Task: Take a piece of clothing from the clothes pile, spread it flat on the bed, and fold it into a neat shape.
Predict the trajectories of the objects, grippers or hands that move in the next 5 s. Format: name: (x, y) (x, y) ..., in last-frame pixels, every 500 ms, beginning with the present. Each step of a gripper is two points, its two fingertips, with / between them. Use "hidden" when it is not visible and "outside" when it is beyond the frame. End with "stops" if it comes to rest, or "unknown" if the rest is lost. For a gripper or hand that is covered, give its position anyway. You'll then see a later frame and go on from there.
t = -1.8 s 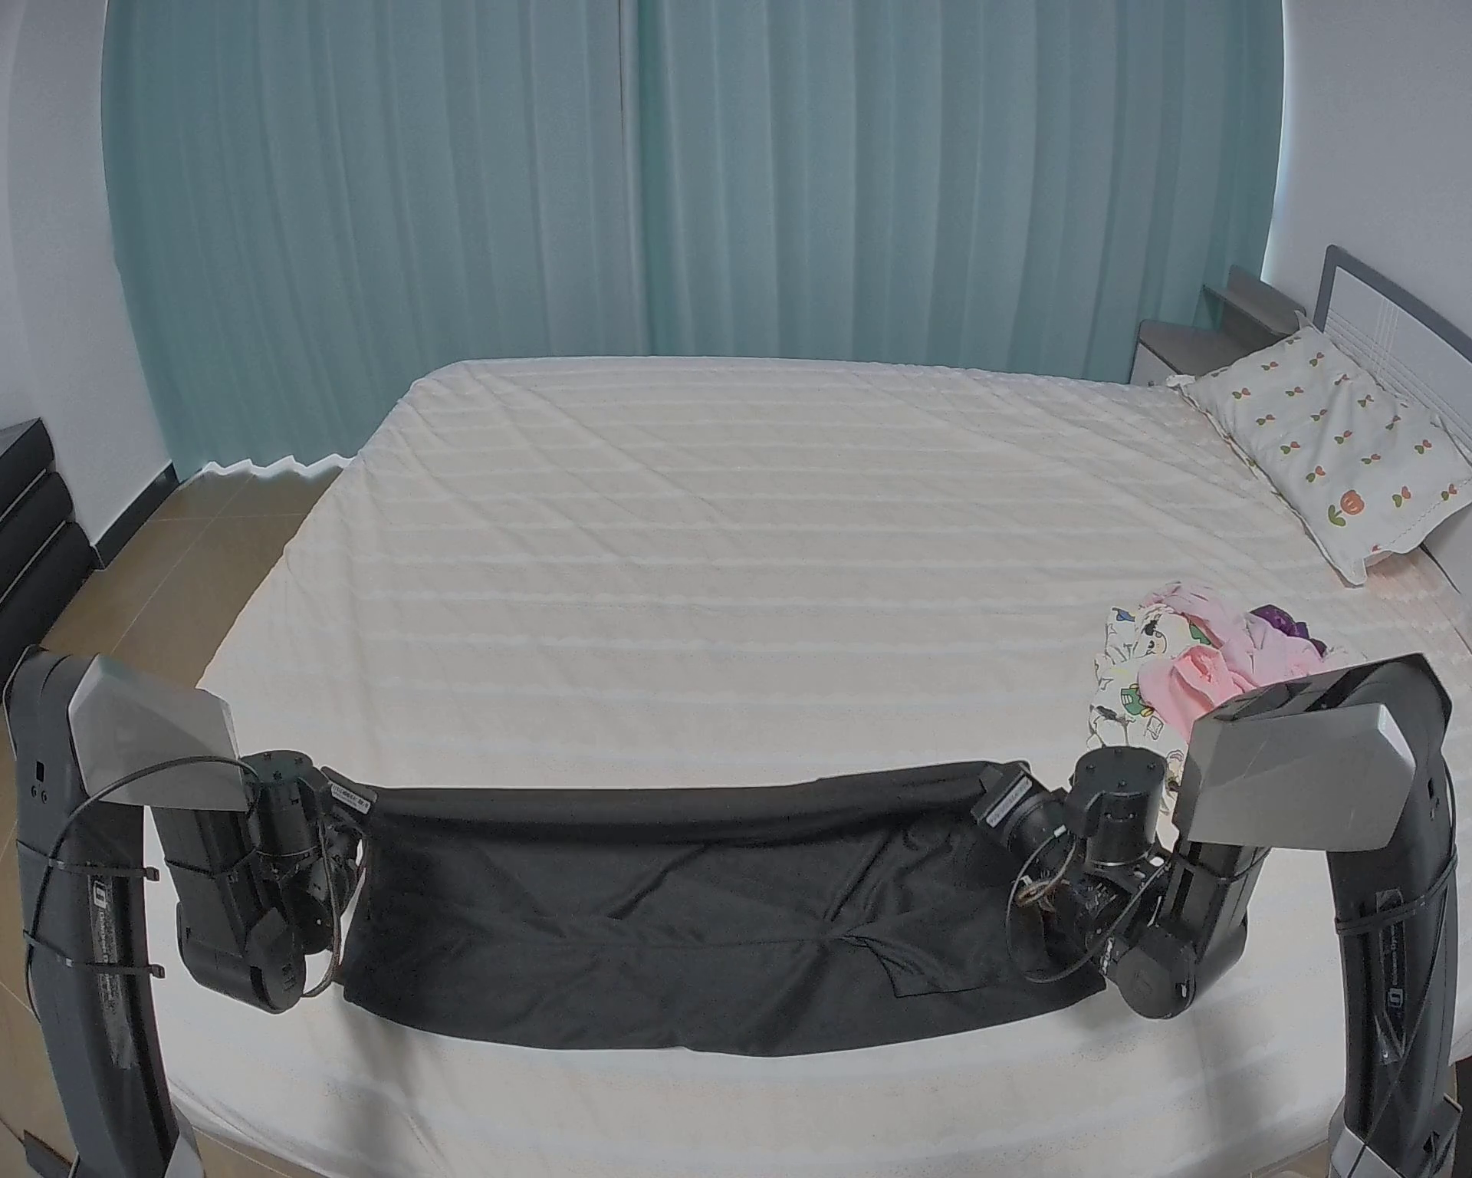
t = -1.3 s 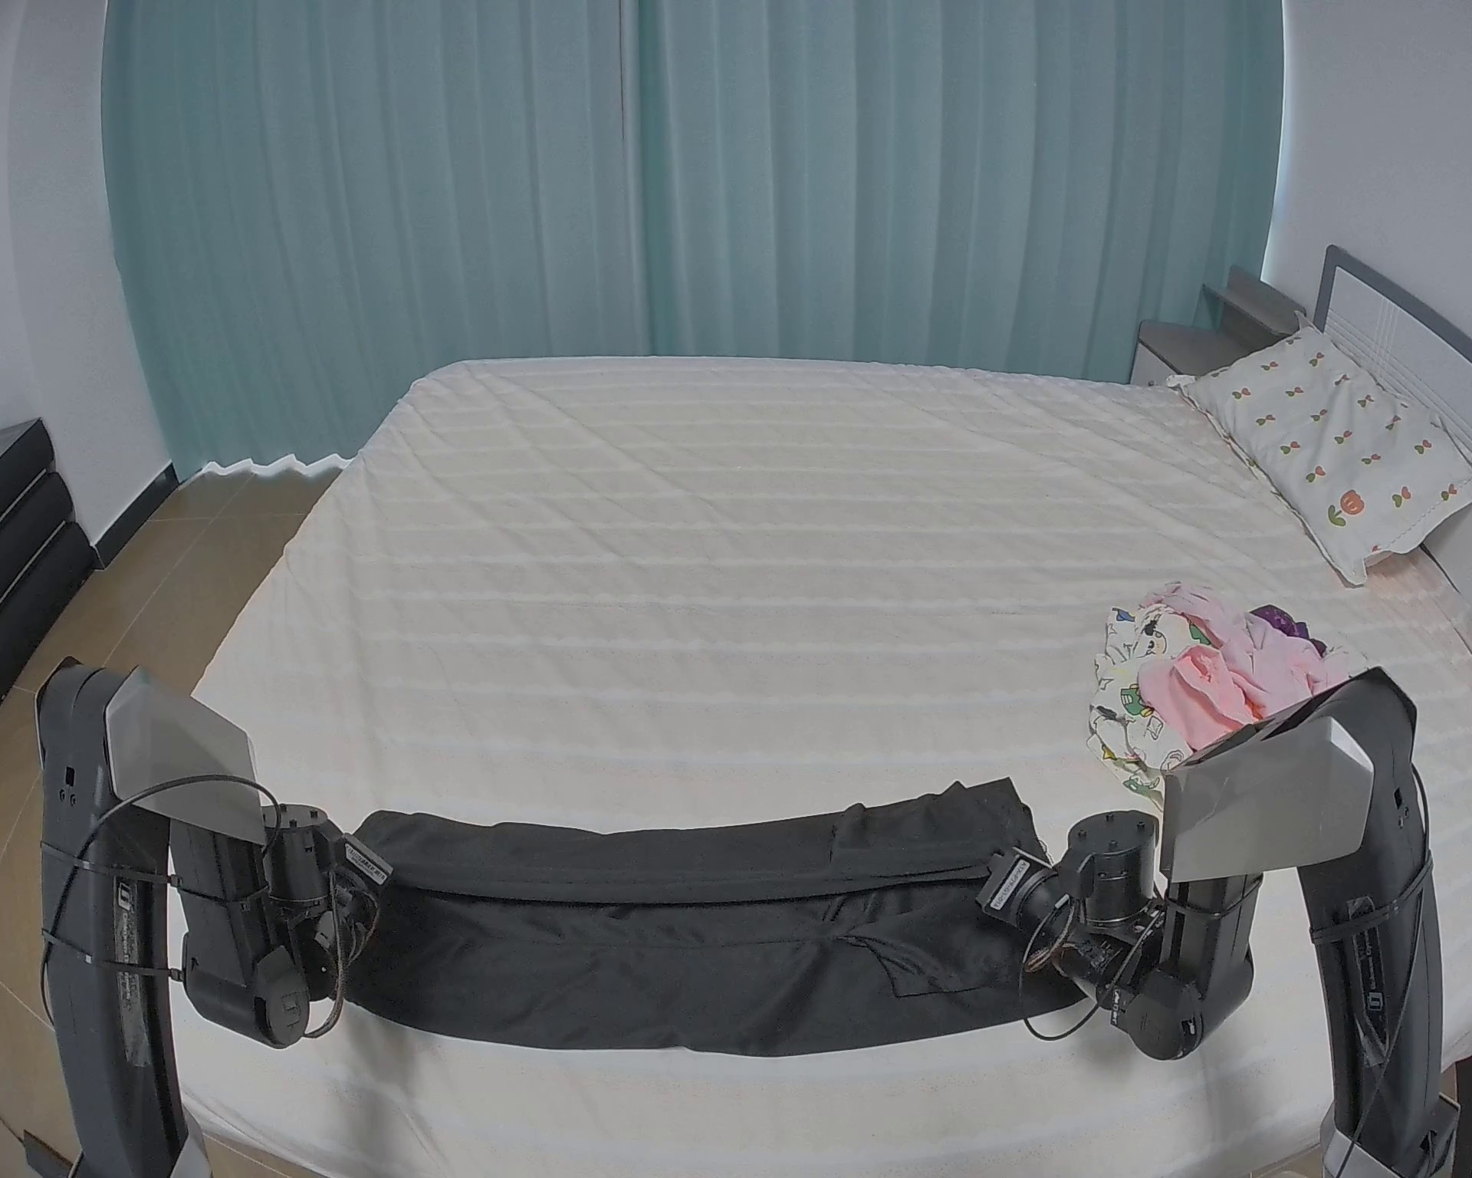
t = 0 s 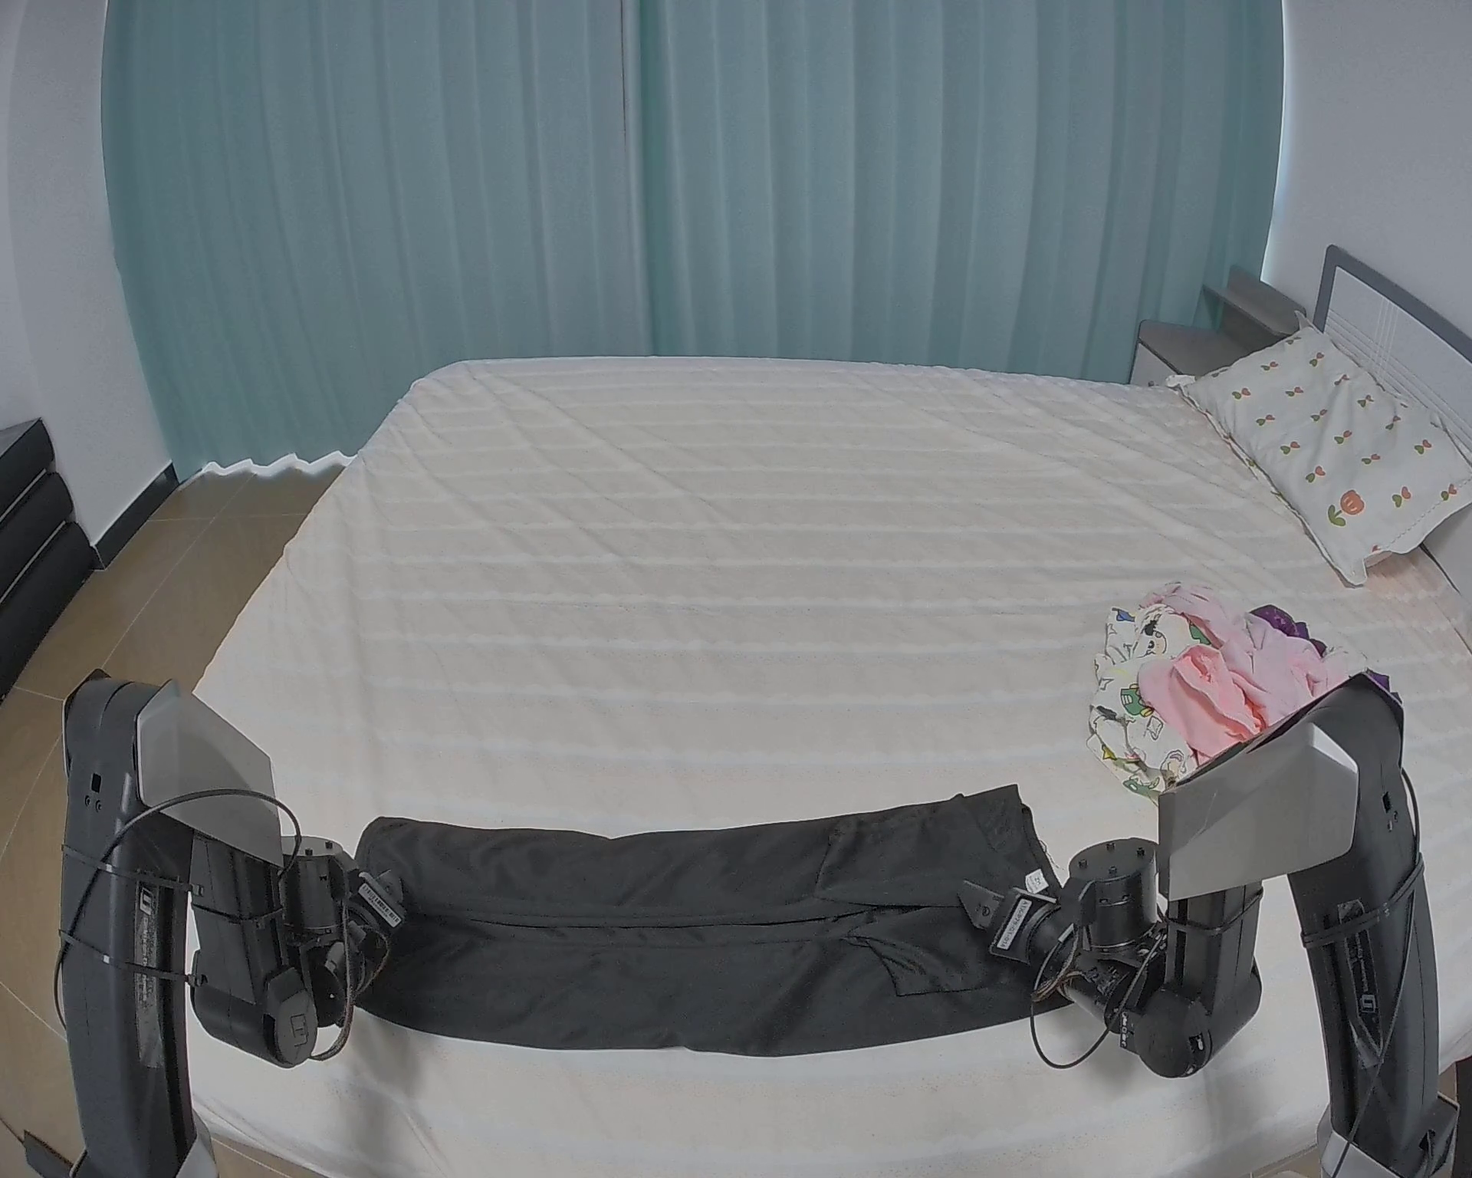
robot's left gripper: (343, 926)/(391, 880) (309, 900)/(356, 828) (322, 865)/(347, 780) (328, 864)/(354, 779) (329, 866)/(355, 782) (330, 862)/(363, 784) (333, 895)/(399, 848) (340, 884)/(416, 859) (360, 895)/(437, 878) (397, 896)/(403, 895) (368, 878)/(375, 876)
robot's right gripper: (971, 884)/(1045, 907) (1010, 806)/(1084, 843) (974, 828)/(1039, 865) (978, 861)/(1012, 878) (1011, 870)/(1015, 872) (994, 852)/(1062, 887) (1013, 851)/(1078, 885) stops

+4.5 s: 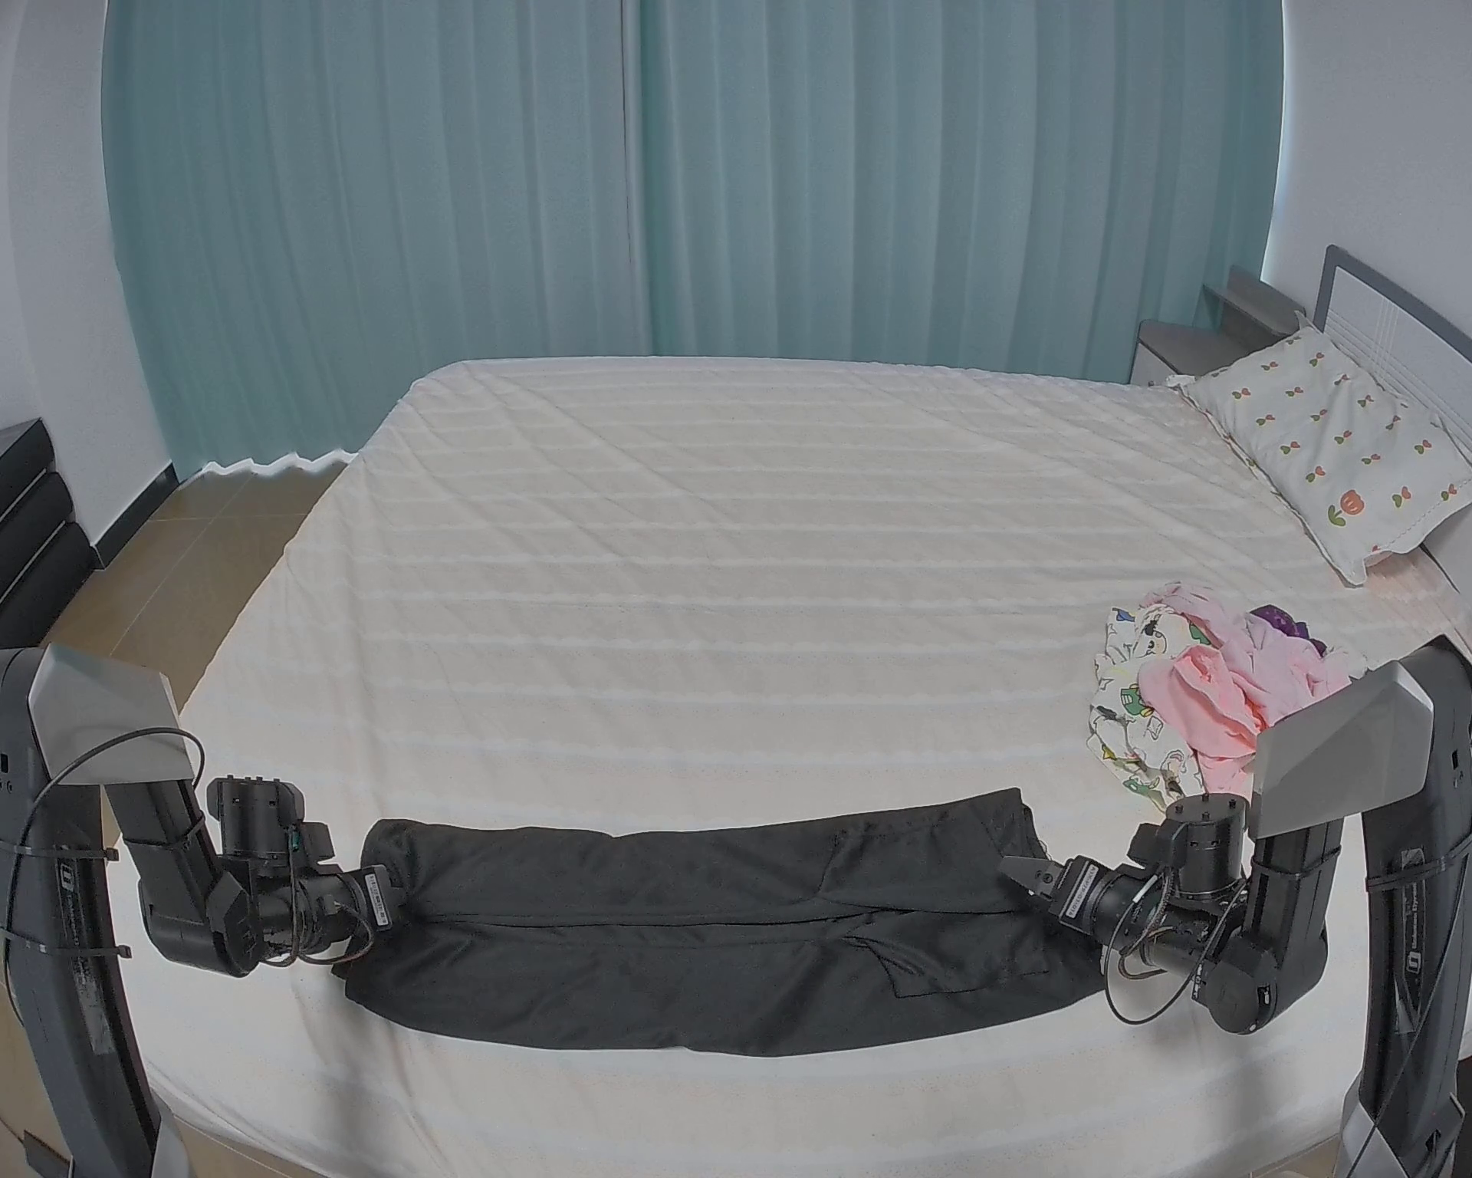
black trousers: (727, 930) (718, 932) (690, 932) (681, 932) (671, 935) (659, 952) (652, 971) (649, 946) (647, 902) (641, 891) (584, 890)
robot's left gripper: (397, 896)/(403, 895) (368, 878)/(375, 876) (325, 856)/(331, 854) (311, 844)/(317, 841) (356, 841)/(363, 838) (440, 852)/(448, 849) (461, 846)/(469, 843) (456, 869)/(463, 867) (453, 848)/(461, 845) (497, 822)/(505, 818) (526, 817)/(535, 814)

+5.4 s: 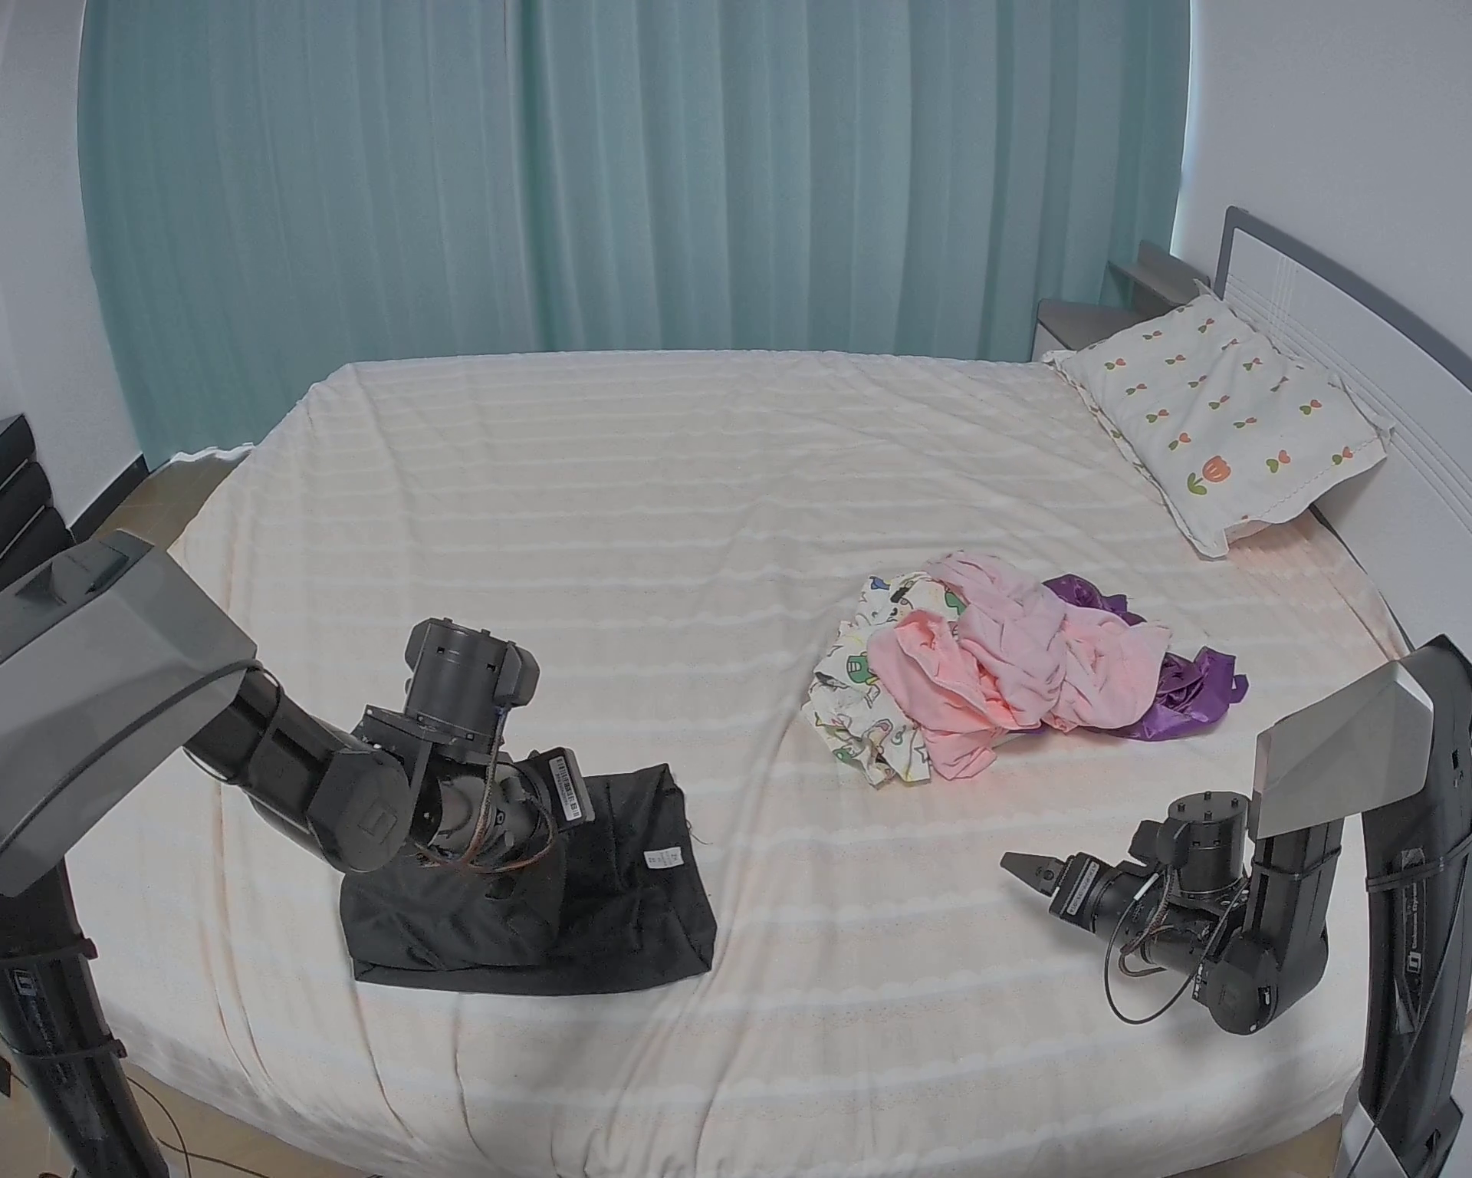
black trousers: (529, 886) (511, 900) (515, 902) (525, 890) (530, 875) (561, 865) (640, 869) (720, 873) (743, 885) stops
robot's left gripper: (558, 810)/(567, 807) (605, 815)/(613, 812) (616, 833)/(653, 817) (566, 845)/(670, 791) (487, 920)/(574, 843) (480, 903)/(548, 816) (446, 919)/(507, 832) (456, 906)/(509, 818) (452, 917)/(500, 831) stops
robot's right gripper: (1008, 856)/(1073, 888) (1008, 856)/(1073, 889) (1006, 861)/(1071, 892) (1003, 863)/(1069, 895) (990, 867)/(1059, 896) (979, 862)/(1050, 891) (946, 855)/(1021, 880) (889, 881)/(976, 897) (843, 885)/(945, 886) (920, 905)/(925, 905) (961, 925)/(966, 925)

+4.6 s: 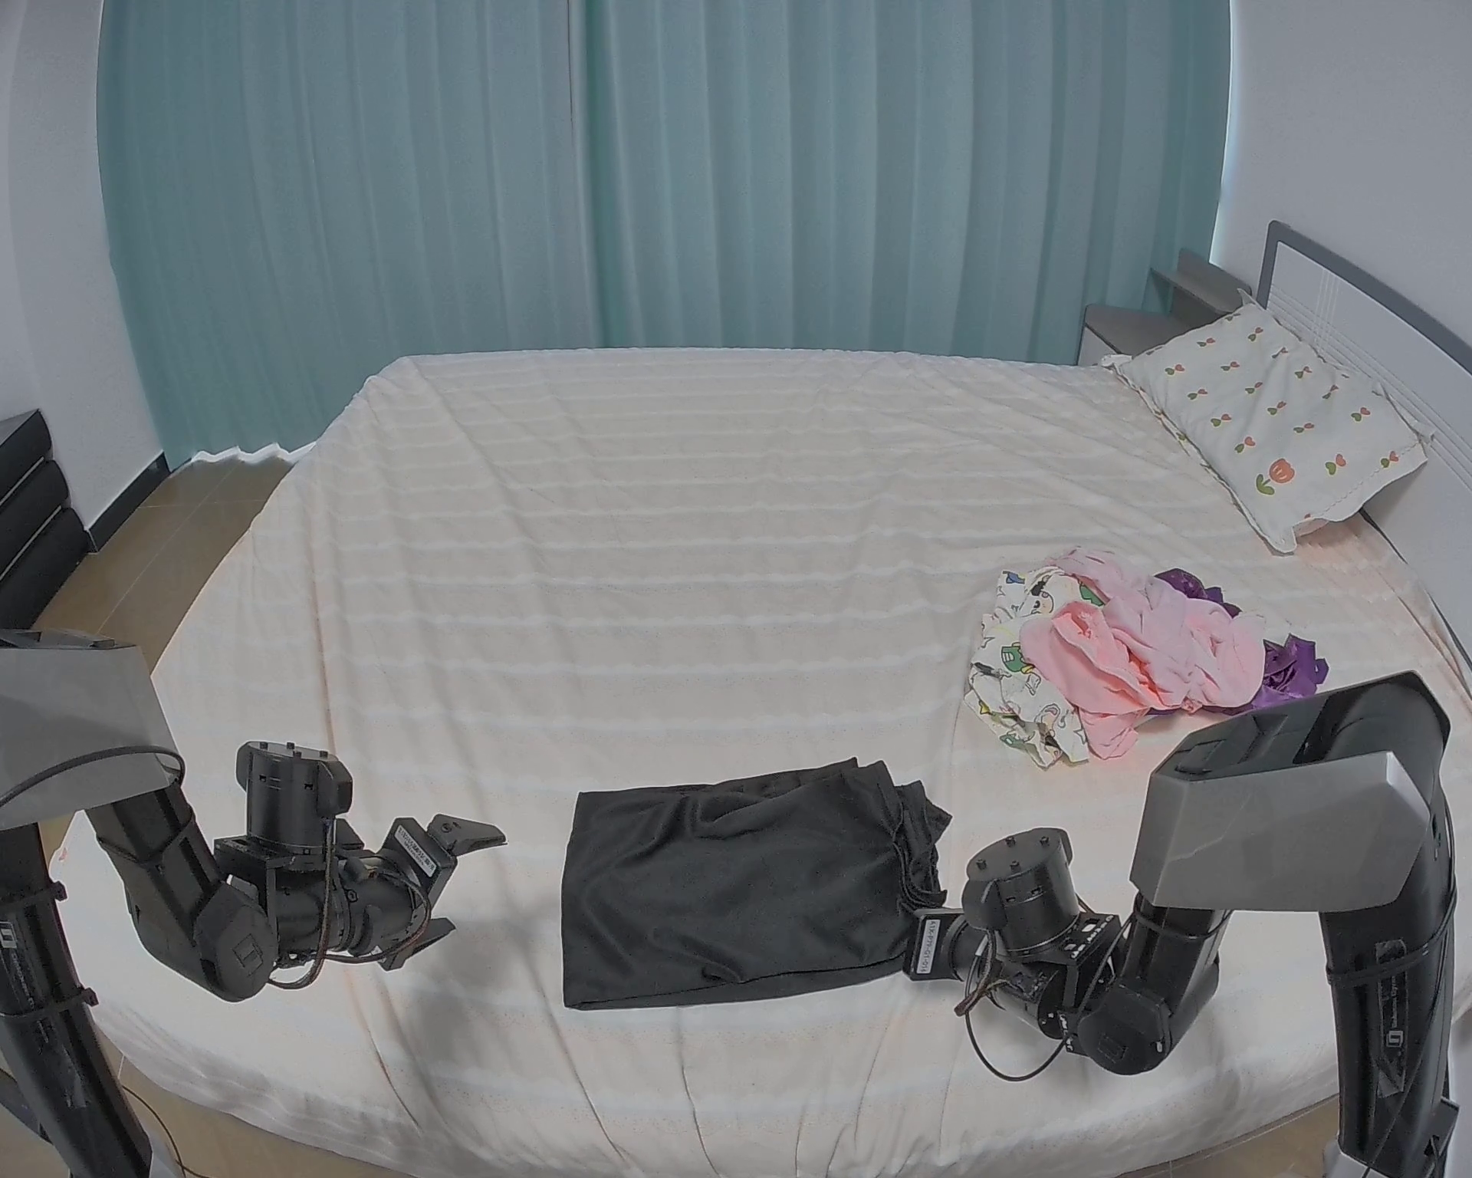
robot's right gripper: (928, 910)/(934, 910) (962, 932)/(967, 932) (900, 879)/(997, 887) (861, 782)/(949, 809) (829, 778)/(912, 810) (836, 721)/(914, 766) (886, 742)/(969, 777) (840, 725)/(924, 759) (830, 748)/(910, 780) (876, 755)/(880, 757) (903, 738)/(906, 740)

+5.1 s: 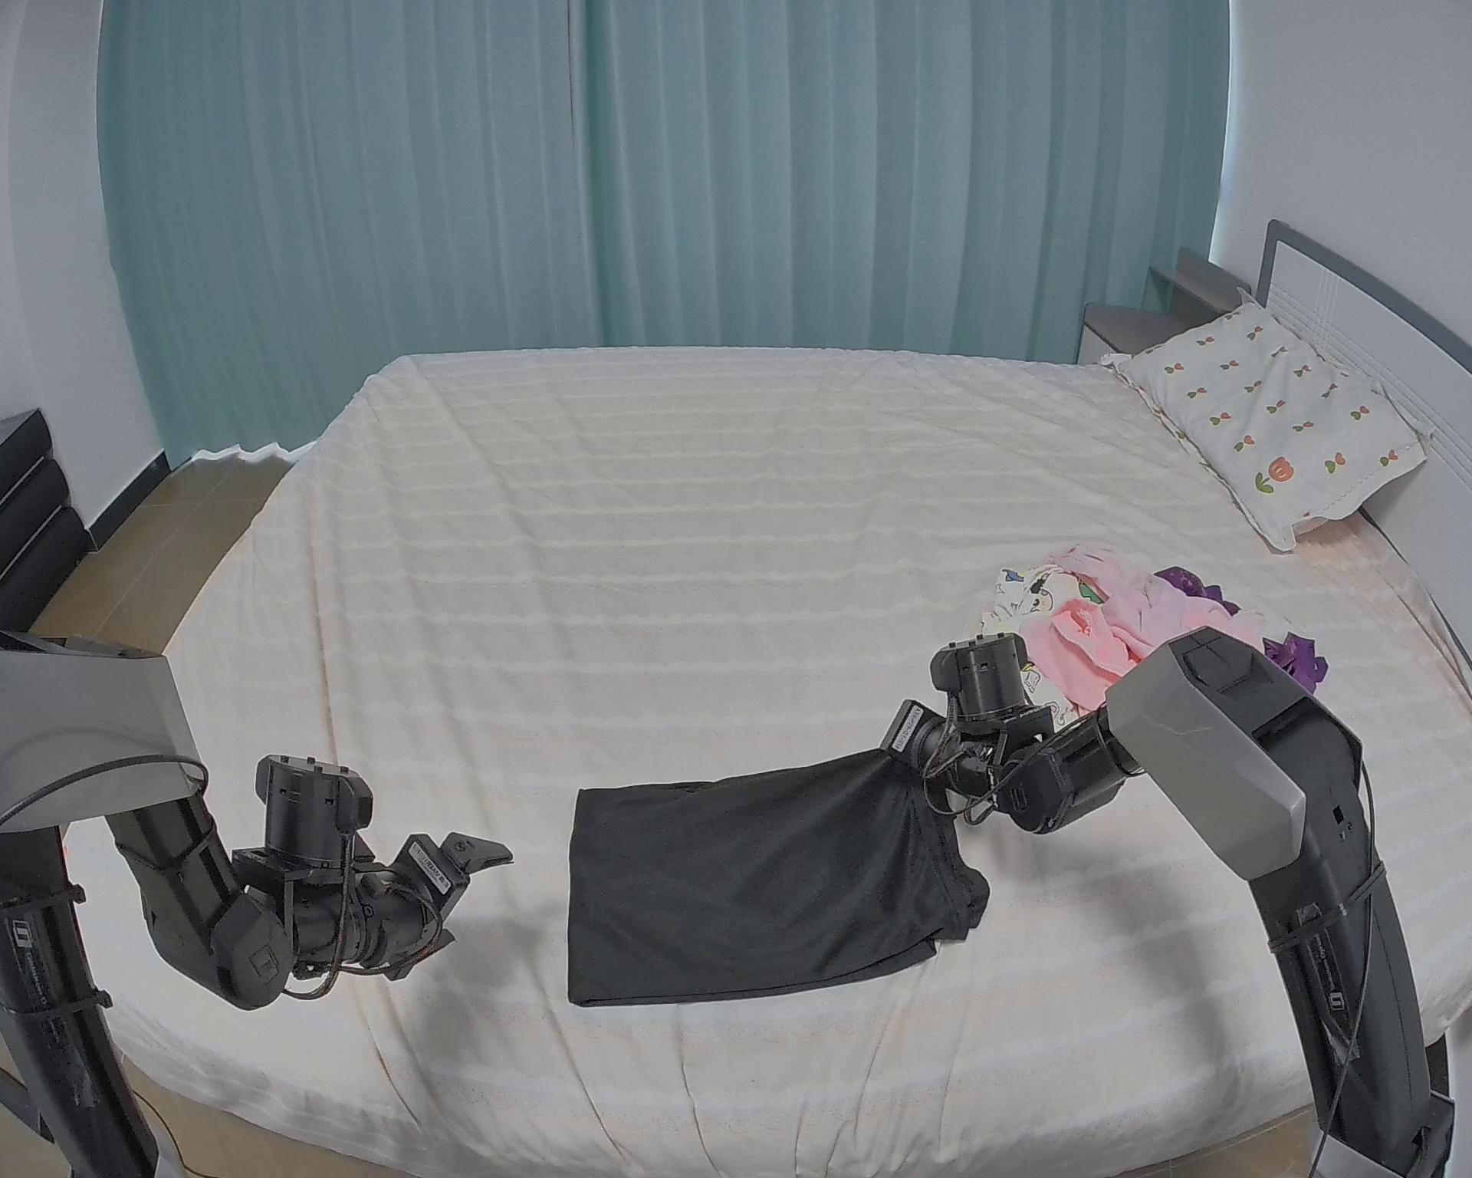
robot's left gripper: (453, 934)/(510, 856) (453, 935)/(510, 857) (453, 935)/(510, 856) (453, 934)/(510, 856) (454, 934)/(510, 856) (454, 933)/(510, 855) (453, 933)/(509, 854) (454, 923)/(508, 842) (496, 915)/(560, 841) (544, 909)/(630, 865) (548, 911)/(637, 879)
robot's right gripper: (905, 738)/(909, 740) (914, 737)/(918, 740) (897, 718)/(970, 764) (929, 812)/(1004, 857) (911, 851)/(987, 895) (960, 906)/(964, 908) (980, 927)/(985, 928) (956, 900)/(1035, 927) (963, 888)/(1043, 919) stops

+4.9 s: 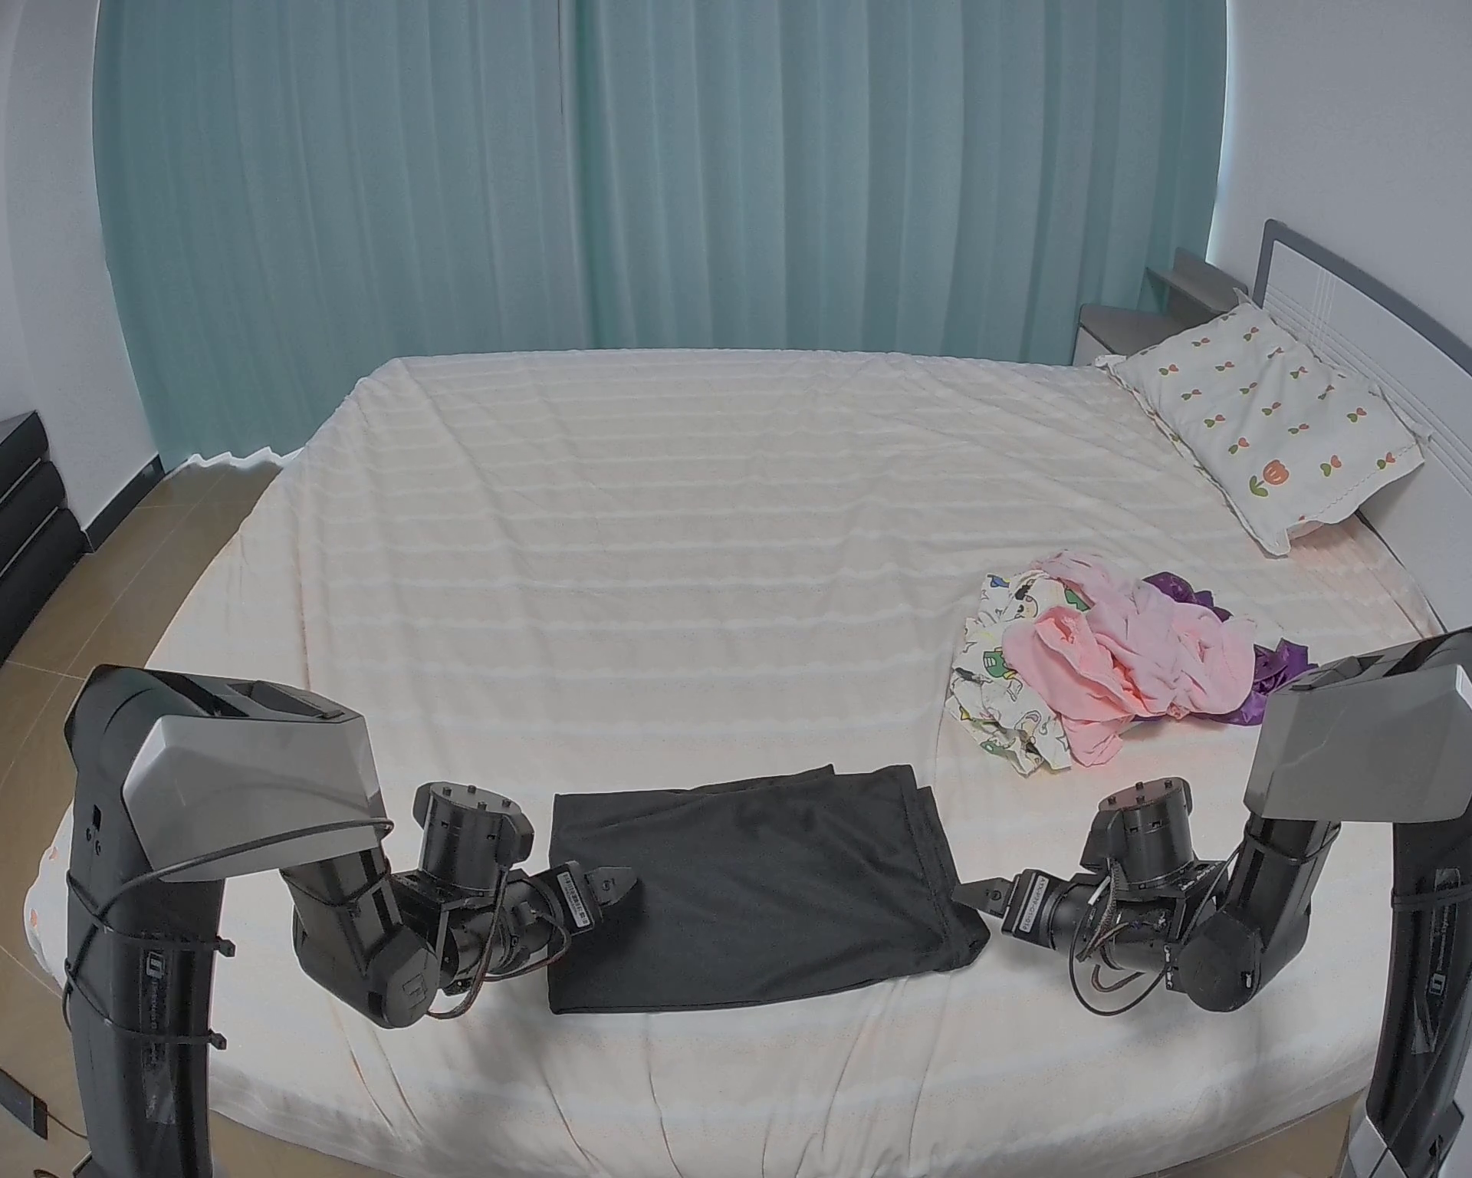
black trousers: (754, 893) (754, 893) (747, 890) (730, 892) (718, 896) (713, 905) (707, 914) (712, 906) (715, 897) stops
robot's left gripper: (542, 909)/(631, 877) (579, 904)/(660, 876) (593, 893)/(600, 891) (564, 903)/(570, 900) (539, 898)/(546, 895) (522, 892)/(528, 889) (519, 896)/(524, 893) (503, 914)/(543, 893) (470, 888)/(533, 832) (471, 882)/(530, 821) (472, 880)/(530, 820)
robot's right gripper: (961, 889)/(1040, 919) (955, 892)/(1035, 921) (955, 894)/(1034, 923) (953, 899)/(1033, 927) (949, 905)/(1029, 933) (949, 904)/(1029, 932) (951, 900)/(1030, 928) (946, 902)/(1026, 930) (895, 913)/(976, 937) (841, 939)/(925, 957) (893, 972)/(898, 972)

